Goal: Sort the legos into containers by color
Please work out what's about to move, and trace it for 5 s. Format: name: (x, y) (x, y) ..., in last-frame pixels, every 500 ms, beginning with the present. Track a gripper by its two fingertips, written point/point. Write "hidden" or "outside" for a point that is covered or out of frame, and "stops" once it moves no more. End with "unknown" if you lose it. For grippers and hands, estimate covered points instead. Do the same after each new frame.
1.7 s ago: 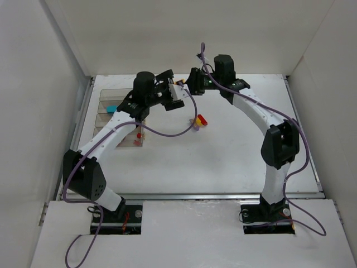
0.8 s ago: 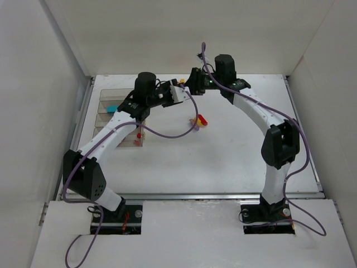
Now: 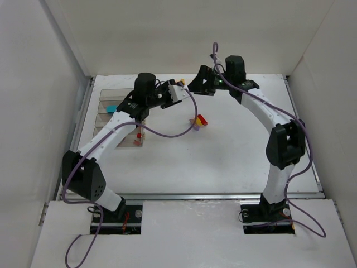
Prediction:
flat purple brick: (194, 125) (194, 125) (194, 125) (194, 125) (194, 125) (194, 125) (194, 125) (194, 125) (191, 122) (187, 121) (183, 110)
yellow rectangular brick: (198, 121) (198, 121) (198, 121) (198, 121) (198, 121) (198, 121) (198, 121) (198, 121) (196, 120) (192, 118) (188, 108)
red brick: (202, 119) (202, 119) (202, 119) (202, 119) (202, 119) (202, 119) (202, 119) (202, 119) (201, 120) (196, 121) (190, 113)
robot's left gripper: (175, 89)/(177, 96) (138, 81)/(144, 84) (129, 85)/(135, 85) (121, 86)/(131, 88) (123, 83)/(139, 88) (154, 81)/(168, 94) (148, 86)/(163, 99) (148, 86)/(163, 99) (147, 86)/(162, 99) (158, 95)/(165, 115) (166, 91)/(163, 112)
robot's right gripper: (185, 89)/(193, 92) (197, 87)/(209, 92) (195, 81)/(207, 85) (195, 83)/(207, 89) (197, 87)/(209, 92) (196, 107)/(206, 106) (194, 113)/(201, 111) (193, 120)/(200, 118) (194, 118)/(197, 117) (190, 117)/(193, 117) (186, 102)/(188, 102)

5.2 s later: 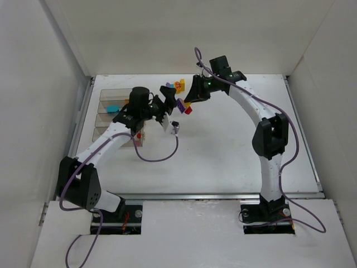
flat purple brick: (181, 106) (180, 103) (179, 102) (178, 102) hidden hidden (109, 117) (115, 121) hidden hidden hidden
yellow rectangular brick: (186, 103) (186, 102) (186, 101) (189, 105) (196, 108) (198, 109) (198, 109) (197, 111) (198, 116) (198, 121) (198, 125)
red brick: (188, 109) (187, 108) (187, 108) (192, 110) (200, 113) (202, 113) (201, 113) (201, 115) (202, 120) (202, 125) (202, 128)
robot's left gripper: (176, 90)/(170, 106) (186, 100)/(180, 110) (184, 104)/(181, 109) (182, 107)/(180, 112) (170, 102)/(170, 109) (120, 95)/(124, 99) (108, 109)/(113, 111) (105, 112)/(116, 116) (126, 103)/(136, 111) (138, 105)/(147, 114) (163, 106)/(168, 126)
robot's right gripper: (185, 101)/(187, 102) (185, 98)/(187, 99) (183, 98)/(185, 98) (185, 102)/(187, 102) (199, 102)/(202, 102) (198, 104)/(200, 104) (197, 104)/(200, 104) (197, 106)/(200, 106) (200, 109)/(203, 109) (193, 120)/(201, 119) (192, 117)/(207, 118)

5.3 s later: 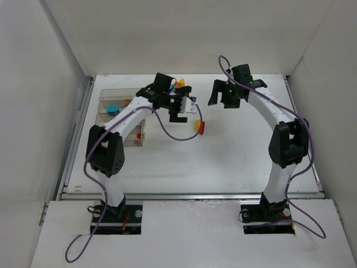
yellow rectangular brick: (198, 125) (198, 125) (199, 125) (197, 116) (190, 86) (193, 93) (194, 96) (188, 100) (152, 108) (126, 116) (119, 104)
red brick: (202, 128) (202, 128) (202, 128) (200, 120) (195, 87) (198, 93) (201, 97) (203, 98) (214, 94) (205, 96) (201, 97)
robot's left gripper: (190, 99)/(187, 120) (201, 119)/(197, 135) (201, 121)/(200, 131) (199, 119)/(199, 125) (190, 79)/(192, 87) (192, 89)/(194, 96) (195, 90)/(197, 97) (192, 92)/(194, 99) (152, 101)/(155, 106) (120, 114)/(124, 117) (114, 102)/(119, 103)
robot's right gripper: (208, 104)/(223, 107) (213, 113)/(227, 116) (212, 113)/(226, 116) (211, 113)/(225, 115) (206, 97)/(213, 97) (202, 92)/(208, 92) (196, 92)/(200, 93) (197, 93)/(200, 94) (218, 90)/(221, 92) (202, 93)/(205, 94) (199, 95)/(202, 97)

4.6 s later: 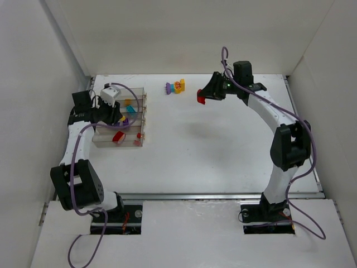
yellow rectangular brick: (122, 118) (118, 100) (116, 93) (114, 97) hidden hidden hidden hidden hidden hidden hidden
red brick: (201, 97) (201, 97) (200, 93) (200, 92) (196, 91) (190, 92) (191, 104) (185, 110) (185, 110) (185, 113) (185, 113)
robot's left gripper: (117, 112)/(122, 115) (112, 95)/(117, 97) (110, 89)/(115, 90) (107, 91)/(121, 93) (125, 75)/(140, 86) (167, 80)/(169, 104) (175, 84)/(177, 104) (181, 99)/(180, 112) (181, 102)/(180, 119) (187, 108)/(184, 123) (184, 104)/(181, 122)
robot's right gripper: (199, 94)/(202, 96) (199, 95)/(202, 97) (197, 91)/(201, 93) (197, 90)/(201, 92) (193, 91)/(197, 92) (186, 90)/(188, 90) (187, 104)/(189, 101) (180, 112)/(182, 106) (181, 114)/(183, 107) stops

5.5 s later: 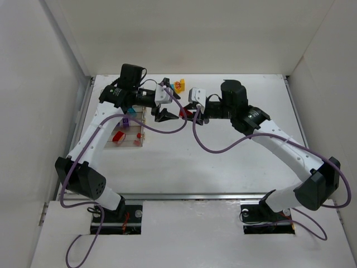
red brick: (185, 113) (185, 113) (186, 113) (179, 113) (151, 122) (130, 132) (130, 135) stops
robot's left gripper: (181, 99)/(179, 117) (183, 102)/(182, 118) (184, 108)/(183, 115) (181, 107)/(181, 114) (139, 117)/(141, 122) (124, 124)/(127, 129) (119, 120)/(128, 134) (118, 107)/(131, 120) (115, 104)/(131, 114) (113, 101)/(129, 109) (112, 101)/(129, 108)
robot's right gripper: (181, 117)/(182, 109) (181, 117)/(182, 109) (182, 117)/(183, 109) (181, 124)/(184, 102) (182, 121)/(187, 100) (180, 123)/(186, 104) (180, 123)/(185, 103) (171, 82)/(186, 71) (175, 72)/(191, 73) (175, 73)/(188, 76) (174, 76)/(184, 81)

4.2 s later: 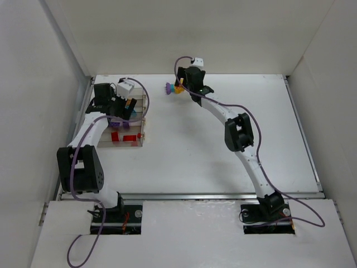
robot's left gripper: (114, 104)/(130, 112) (112, 100)/(129, 108) (112, 101)/(129, 108) (112, 100)/(129, 108) (133, 83)/(147, 97) (165, 71)/(176, 84) (166, 80)/(176, 85) (168, 88)/(175, 89) (166, 92)/(173, 92) (169, 91)/(176, 92) (168, 90)/(171, 90)
robot's right gripper: (178, 79)/(193, 81) (175, 73)/(186, 77) (174, 75)/(183, 82) (177, 80)/(187, 84) (181, 75)/(195, 78) (197, 68)/(213, 70) (197, 77)/(212, 77) (197, 77)/(212, 77) (197, 77)/(212, 77) (200, 80)/(215, 80) (200, 81)/(215, 81)

